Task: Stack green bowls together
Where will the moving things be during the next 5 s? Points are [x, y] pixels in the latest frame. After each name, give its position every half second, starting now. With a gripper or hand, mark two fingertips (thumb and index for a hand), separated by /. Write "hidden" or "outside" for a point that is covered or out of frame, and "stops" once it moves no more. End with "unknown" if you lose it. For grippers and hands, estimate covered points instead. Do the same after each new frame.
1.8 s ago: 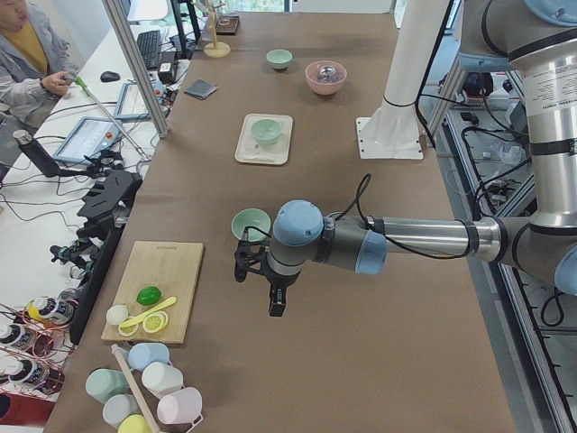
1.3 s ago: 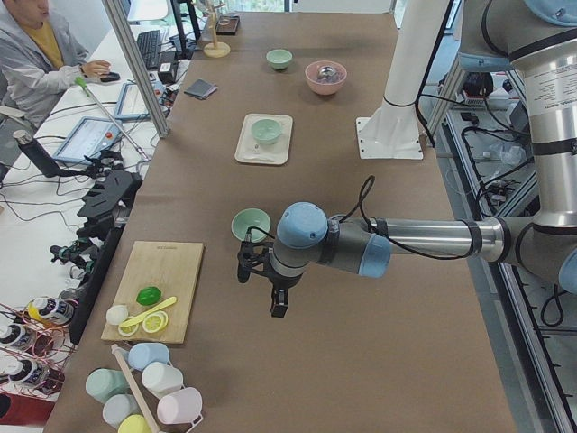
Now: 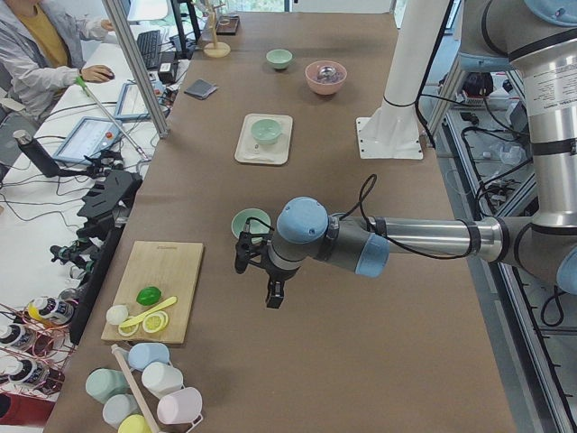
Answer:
light green bowl: [279, 60] [279, 60] [279, 60] [279, 60] [279, 60] [279, 60] [279, 60] [271, 63] [262, 66] [256, 73] [260, 88]
left gripper: [272, 308]/[274, 302] [266, 291]/[269, 285] [260, 274]/[263, 268] [258, 260]/[259, 255] [257, 257]/[258, 252] [257, 256]/[258, 250] [256, 254]/[258, 248] [253, 253]/[254, 246] [249, 252]/[250, 244] [245, 250]/[246, 242] [244, 246]/[244, 239]
right gripper: outside outside [284, 25]/[284, 22] [275, 43]/[276, 39] [276, 47]/[277, 44] [277, 50]/[278, 47] [279, 54]/[280, 50] [273, 57]/[274, 54] [265, 61]/[267, 58] [261, 68]/[263, 65] [266, 81]/[267, 79]
hand on the right: [111, 27]/[118, 28] [125, 30]/[133, 30] [138, 33]/[148, 33] [137, 34]/[146, 34] [137, 35]/[146, 35] [138, 35]/[147, 35] [138, 35]/[147, 36] [139, 36]/[149, 37] stops

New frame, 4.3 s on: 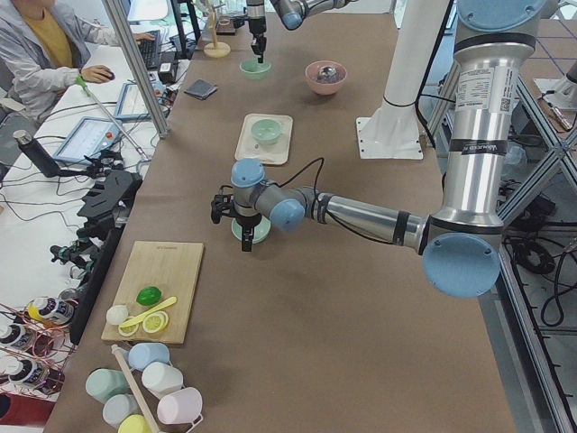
light green bowl: [251, 226] [251, 226] [249, 224] [248, 215] [247, 178] [247, 141] [258, 114] [261, 114] [263, 119] [264, 124] hidden
light green bowl: [255, 69] [259, 84] [262, 95] [265, 105] [267, 114] [269, 123] [266, 128] [265, 129] [265, 129] [265, 129] hidden
left gripper: [246, 251]/[247, 243] [244, 248]/[245, 239] [244, 244]/[245, 238] [245, 233]/[245, 230] [244, 194]/[244, 191] [243, 155]/[243, 152] [254, 127]/[254, 123] [258, 126]/[258, 122] [260, 131]/[260, 126] [262, 135]/[262, 130] [258, 140]/[259, 134]
right gripper: [260, 63]/[261, 60] [264, 78]/[266, 75] [268, 88]/[270, 86] [272, 98]/[273, 95] [273, 107]/[274, 104] [274, 115]/[276, 112] [269, 105]/[273, 102] [265, 89]/[271, 86] [262, 73]/[269, 69] [260, 57]/[267, 53] [257, 51]/[265, 48]
hand on the right: [142, 39]/[154, 38] [142, 37]/[153, 36] [137, 43]/[148, 43] [134, 49]/[143, 50] [135, 49]/[144, 50] [136, 49]/[145, 50] [128, 35]/[139, 34] [131, 33]/[141, 32] [135, 33]/[145, 32] stops

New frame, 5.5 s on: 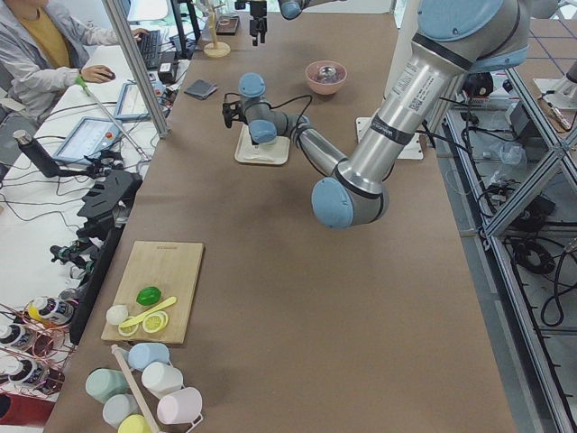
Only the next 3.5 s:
left gripper: [254, 144]/[255, 138] [254, 202]/[256, 196] [253, 260]/[257, 255] [252, 317]/[258, 313] [254, 325]/[259, 322] [254, 323]/[260, 320] [254, 315]/[260, 312] [254, 309]/[260, 307]

